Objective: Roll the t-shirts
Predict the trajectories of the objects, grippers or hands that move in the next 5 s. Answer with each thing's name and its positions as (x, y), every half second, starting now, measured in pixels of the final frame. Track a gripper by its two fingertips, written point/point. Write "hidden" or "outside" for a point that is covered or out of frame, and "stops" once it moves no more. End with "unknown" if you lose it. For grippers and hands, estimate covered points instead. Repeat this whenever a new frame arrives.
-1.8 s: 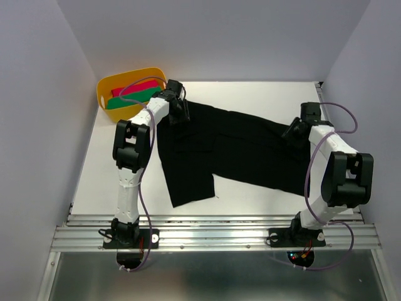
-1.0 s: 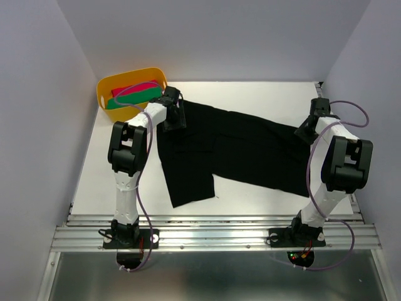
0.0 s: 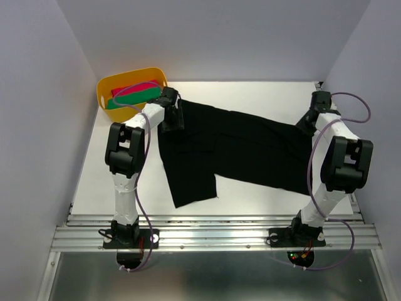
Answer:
black t-shirt: (229, 150) (229, 150) (229, 150) (229, 150) (229, 150) (229, 150) (229, 153) (229, 152) (230, 151) (236, 146) (237, 141)
robot's left gripper: (173, 133)/(183, 132) (175, 143)/(184, 141) (202, 139)/(215, 140) (206, 147)/(212, 148) (209, 147)/(209, 147) (210, 144)/(210, 144) (207, 150)/(207, 150) (200, 142)/(212, 146) (185, 142)/(193, 142) (191, 136)/(199, 136) (182, 129)/(193, 129)
robot's right gripper: (300, 130)/(304, 133) (286, 139)/(291, 142) (286, 137)/(292, 141) (286, 137)/(292, 141) (287, 137)/(293, 140) (287, 137)/(293, 141) (287, 139)/(293, 143) (291, 137)/(297, 140) (293, 136)/(299, 139) (301, 128)/(306, 132) (303, 115)/(311, 122)

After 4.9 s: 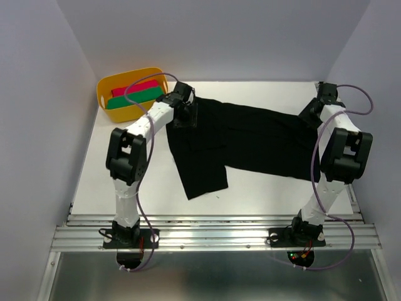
black t-shirt: (237, 141) (237, 141) (237, 141) (237, 141) (237, 141) (237, 139) (237, 139) (237, 139) (238, 135) (240, 130) (238, 127)
robot's left gripper: (186, 129)/(196, 129) (183, 172)/(197, 170) (188, 202)/(201, 200) (186, 198)/(197, 194) (193, 192)/(193, 192) (190, 176)/(190, 176) (187, 176)/(187, 176) (186, 172)/(186, 172) (187, 157)/(187, 157) (190, 126)/(190, 126) (184, 115)/(184, 115)
robot's right gripper: (301, 121)/(308, 126) (284, 131)/(297, 139) (280, 139)/(294, 147) (280, 143)/(295, 152) (281, 147)/(296, 156) (283, 160)/(297, 173) (291, 175)/(300, 188) (306, 172)/(310, 179) (307, 171)/(307, 171) (312, 155)/(312, 155) (314, 147)/(314, 147)

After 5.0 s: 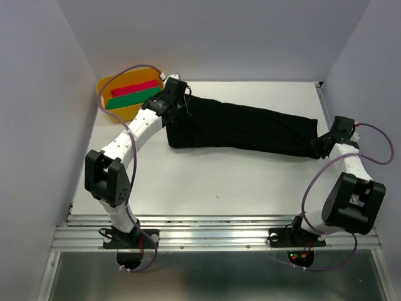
robot's left gripper: (184, 115)/(184, 115) (189, 109)/(189, 109) (194, 100)/(194, 100) (195, 104)/(198, 103) (191, 100)/(203, 98) (193, 125)/(205, 123) (197, 130)/(207, 128) (204, 131)/(204, 131) (212, 115)/(212, 115) (220, 112)/(234, 111) (220, 101)/(228, 100)
robot's right gripper: (314, 147)/(314, 147) (312, 146)/(312, 146) (311, 146)/(311, 146) (310, 143)/(310, 145) (309, 128)/(317, 138) (292, 127)/(301, 136) (293, 127)/(302, 136) (293, 128)/(302, 136) (293, 128)/(302, 137) (293, 130)/(302, 138) (290, 130)/(299, 138)

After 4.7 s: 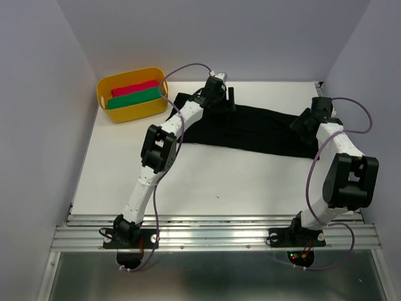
black t-shirt: (239, 126) (239, 126) (241, 129) (243, 132) (225, 152) (226, 153) (227, 154) (234, 154) (239, 155) (240, 146) (241, 140)
robot's left gripper: (221, 108)/(234, 108) (216, 105)/(216, 105) (198, 120)/(198, 120) (201, 115)/(201, 115) (205, 111)/(205, 111) (204, 96)/(204, 96) (191, 109)/(191, 109) (190, 121)/(190, 121) (201, 115)/(201, 115) (202, 103)/(202, 103) (215, 122)/(215, 122)
robot's right gripper: (293, 130)/(302, 138) (288, 129)/(292, 132) (288, 128)/(290, 129) (283, 141)/(284, 142) (246, 178)/(248, 179) (246, 145)/(248, 146) (218, 114)/(220, 115) (224, 114)/(225, 114) (247, 119)/(248, 119) (243, 104)/(245, 105) (243, 104)/(246, 106)

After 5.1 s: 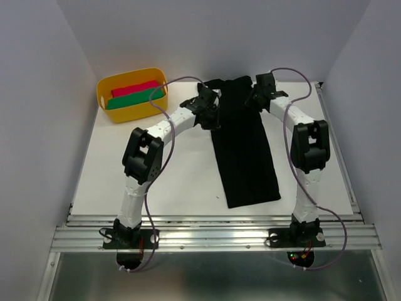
black t-shirt: (241, 140) (241, 140) (237, 141) (230, 143) stops
robot's left gripper: (218, 129)/(218, 129) (220, 154)/(220, 154) (220, 156)/(220, 156) (200, 148)/(200, 148) (195, 169)/(203, 168) (193, 197)/(204, 195) (198, 201)/(201, 201) (195, 200)/(202, 198) (194, 202)/(202, 200) (200, 203)/(200, 203) (196, 203)/(196, 203)
robot's right gripper: (246, 105)/(249, 107) (261, 151)/(265, 153) (260, 166)/(264, 168) (243, 174)/(247, 176) (246, 185)/(255, 188) (244, 201)/(252, 205) (244, 204)/(248, 206) (247, 207)/(247, 207) stops

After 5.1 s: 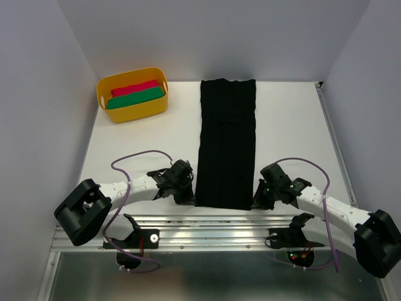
black t-shirt: (227, 144) (227, 144) (227, 136) (228, 134) stops
robot's left gripper: (196, 203)/(196, 203) (196, 199)/(196, 199) (200, 186)/(200, 186) (200, 180)/(200, 180) (200, 176)/(200, 176) (198, 160)/(206, 159) (206, 169)/(206, 169) (216, 178)/(216, 178) (210, 177)/(210, 177) (219, 176)/(219, 176) (218, 180)/(218, 180)
robot's right gripper: (249, 206)/(249, 207) (250, 204)/(250, 204) (251, 185)/(251, 185) (253, 179)/(253, 179) (253, 176)/(253, 176) (247, 164)/(257, 167) (246, 172)/(247, 172) (232, 177)/(233, 177) (235, 180)/(235, 180) stops

